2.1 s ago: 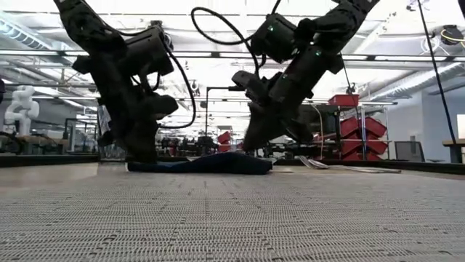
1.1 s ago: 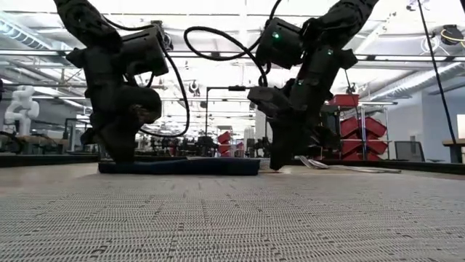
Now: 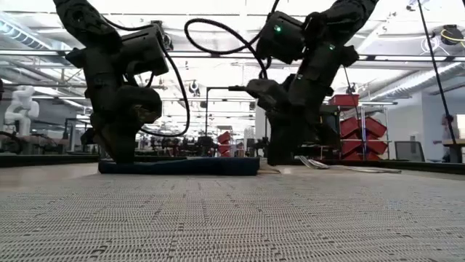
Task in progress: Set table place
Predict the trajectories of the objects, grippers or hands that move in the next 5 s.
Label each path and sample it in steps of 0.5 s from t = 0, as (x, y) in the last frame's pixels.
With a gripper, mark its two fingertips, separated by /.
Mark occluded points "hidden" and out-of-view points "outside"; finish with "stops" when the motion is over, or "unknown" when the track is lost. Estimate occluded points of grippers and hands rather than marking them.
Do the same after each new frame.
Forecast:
dark blue cloth napkin: (179, 167) (179, 165) (184, 167) (177, 167) (170, 167) (165, 167) (138, 167) (77, 169) (51, 170) (49, 170) (46, 170)
gray woven placemat: (232, 217) (232, 217) (232, 217) (230, 217) (227, 217) (225, 217) (225, 217) (224, 217) (221, 217) (217, 217) (215, 217)
left gripper: (126, 164)/(122, 163) (132, 164)/(127, 163) (132, 164)/(127, 163) (142, 156)/(137, 154) (152, 147)/(148, 146) (155, 155)/(150, 151) (119, 171)/(113, 163) (39, 158)/(34, 155) (89, 108)/(84, 107) (60, 133)/(56, 132) (1, 159)/(0, 157)
right gripper: (270, 165)/(274, 165) (237, 151)/(242, 151) (247, 133)/(251, 135) (265, 143)/(270, 144) (283, 153)/(288, 153) (301, 167)/(306, 167) (313, 179)/(318, 179) (314, 179)/(319, 179) (312, 179)/(317, 179) (294, 163)/(299, 163) (283, 149)/(288, 150)

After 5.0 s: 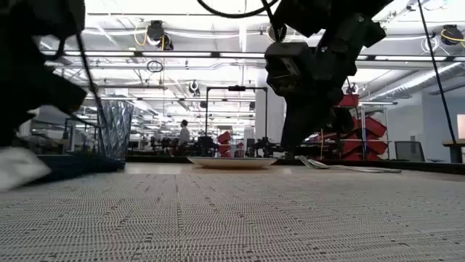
left gripper: (1, 159)/(0, 157) (25, 148)/(21, 146) (31, 156)/(25, 154) (36, 165)/(30, 163) (31, 152)/(25, 150) (20, 125)/(14, 123) (3, 105)/(2, 104) (0, 118)/(0, 115) (0, 137)/(0, 134) (0, 151)/(0, 147) (0, 140)/(0, 139)
right gripper: (283, 149)/(288, 150) (237, 111)/(240, 114) (238, 117)/(241, 119) (239, 122)/(242, 124) (239, 122)/(243, 124) (240, 120)/(243, 122) (242, 121)/(245, 123) (247, 124)/(251, 126) (254, 127)/(258, 129) (259, 130)/(264, 132) (260, 130)/(264, 132)

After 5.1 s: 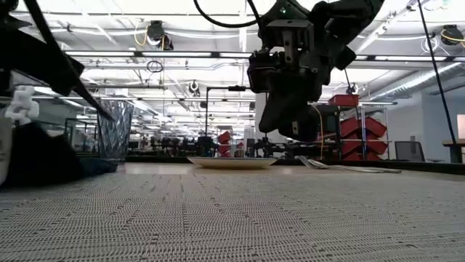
dark blue cloth napkin: (44, 160) (55, 131) (56, 113) (53, 132) (50, 170) (49, 178) (34, 174) (25, 172) stops
gray woven placemat: (219, 217) (219, 217) (219, 217) (219, 217) (219, 217) (219, 217) (219, 217) (220, 217) (222, 217) (228, 217) (241, 216)
left gripper: (0, 138)/(0, 137) (40, 98)/(33, 98) (68, 82)/(61, 82) (71, 96)/(64, 95) (67, 115)/(62, 114) (19, 159)/(15, 157) outside outside outside outside outside
right gripper: (260, 130)/(264, 132) (260, 130)/(264, 132) (261, 129)/(265, 131) (260, 126)/(264, 129) (258, 124)/(262, 126) (275, 127)/(279, 129) (292, 137)/(296, 138) (307, 152)/(312, 153) (318, 169)/(324, 170) (325, 179)/(331, 180) (328, 177)/(333, 178)

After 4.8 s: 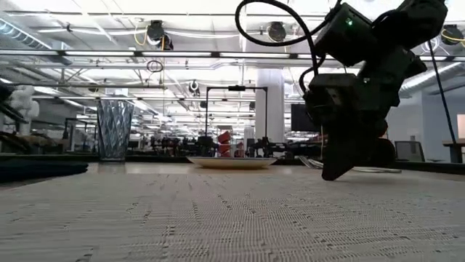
gray woven placemat: (235, 216) (248, 215) stops
left gripper: outside outside outside outside (4, 140)/(0, 138) (129, 77)/(125, 79) (137, 80)/(132, 81) (142, 82)/(138, 84) stops
right gripper: (325, 179)/(331, 180) (333, 174)/(338, 175) (333, 174)/(338, 175) (325, 164)/(331, 164) (326, 140)/(336, 141) (321, 137)/(335, 141) (327, 153)/(337, 156) (327, 164)/(335, 166) stops

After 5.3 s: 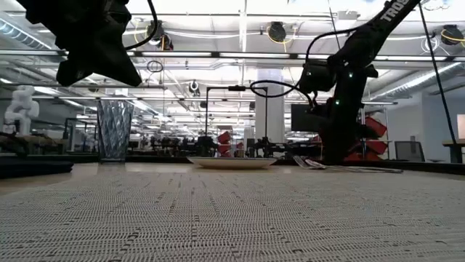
silver fork: (336, 166) (336, 166) (332, 159) (323, 131) (269, 124) (184, 146) (120, 167) (104, 171) stops
left gripper: (141, 84)/(137, 86) (140, 85)/(135, 86) (140, 77)/(135, 78) (151, 38)/(147, 40) (161, 24)/(156, 26) (165, 26)/(161, 28) (166, 29)/(162, 30) (165, 27)/(160, 29) (168, 26)/(164, 28) (196, 31)/(191, 33) (237, 40)/(233, 42)
right gripper: (326, 165)/(333, 165) (326, 167)/(332, 166) (326, 164)/(331, 163) (316, 136)/(321, 135) (256, 127)/(261, 126) (165, 144)/(170, 144) (108, 148)/(119, 153) (99, 100)/(116, 114) (160, 54)/(171, 67) (237, 58)/(244, 65) (299, 83)/(305, 85)

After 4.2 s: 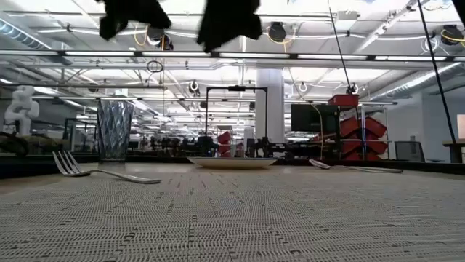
silver fork: (104, 172) (104, 172) (104, 172) (104, 172) (104, 172) (104, 172) (100, 172) (82, 173) (22, 177) (4, 168) (4, 168)
gray woven placemat: (245, 215) (245, 215) (245, 215) (245, 215) (245, 215) (245, 215) (245, 215) (244, 215) (240, 215) (235, 216) (235, 216)
left gripper: (171, 25)/(166, 28) (212, 35)/(208, 37) (254, 44)/(250, 46) (252, 58)/(247, 60) (244, 68)/(240, 70) (231, 94)/(227, 95) (207, 125)/(202, 126) (144, 159)/(140, 160) (47, 192)/(41, 192) (0, 189)/(0, 189) (0, 116)/(0, 116)
right gripper: (199, 42)/(207, 52) (261, 68)/(268, 73) (324, 94)/(329, 93) (330, 104)/(335, 102) (350, 113)/(354, 112) (353, 103)/(358, 102) (353, 90)/(357, 89) (358, 89)/(363, 88) stops

